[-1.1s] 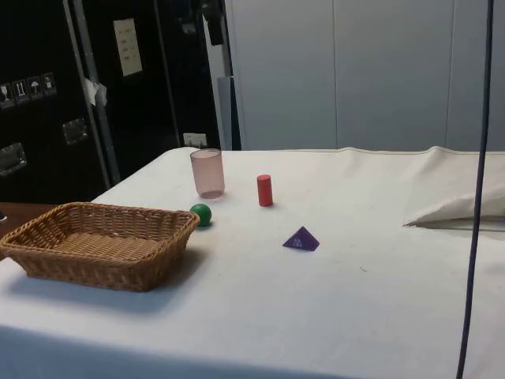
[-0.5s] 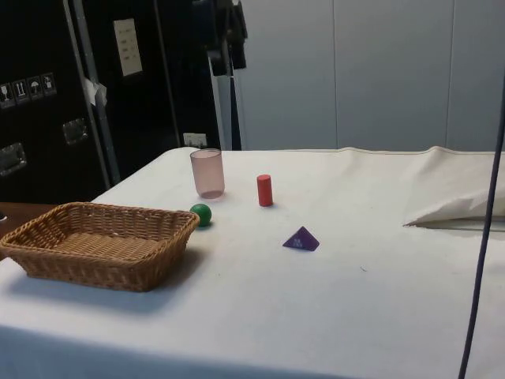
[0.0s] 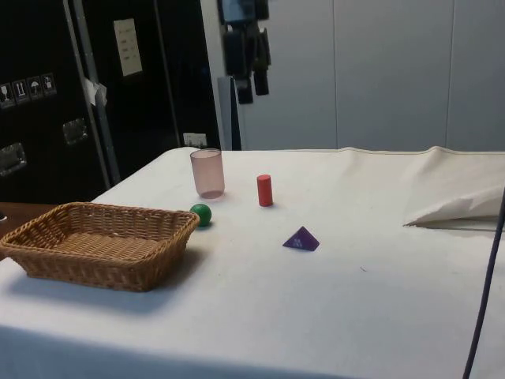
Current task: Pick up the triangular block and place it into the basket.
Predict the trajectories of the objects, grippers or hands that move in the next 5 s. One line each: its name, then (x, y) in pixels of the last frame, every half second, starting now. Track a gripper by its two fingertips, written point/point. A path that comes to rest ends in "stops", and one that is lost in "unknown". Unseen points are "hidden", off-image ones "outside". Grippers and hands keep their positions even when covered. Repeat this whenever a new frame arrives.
purple triangular block: (301, 240) (301, 240) (301, 240) (301, 240) (301, 239) (301, 235) (300, 231) (297, 222) (277, 194) (245, 175) (210, 170)
black robot gripper: (245, 103)/(262, 94) (269, 136)/(282, 124) (281, 162)/(295, 148) (286, 186)/(302, 168) (292, 211)/(310, 191) (293, 220)/(308, 202) (294, 228)/(306, 214) (292, 229)/(302, 217) (271, 201)/(281, 190) (240, 182)/(250, 171) (204, 177)/(216, 166)

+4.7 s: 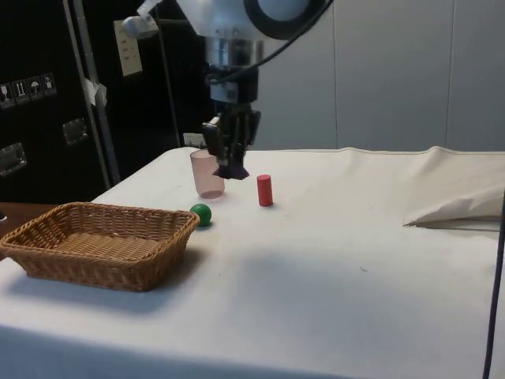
purple triangular block: (231, 169) (196, 170) (164, 174) (150, 187) (136, 200) (125, 226) (121, 240) (119, 251) stops
black robot gripper: (226, 176)/(237, 166) (189, 177)/(202, 167) (157, 180)/(171, 170) (143, 193)/(157, 183) (129, 207)/(143, 196) (119, 235)/(131, 222) (114, 248)/(136, 230) (107, 252)/(135, 229) (104, 240)/(134, 218) (106, 220)/(136, 199) (110, 202)/(140, 182)

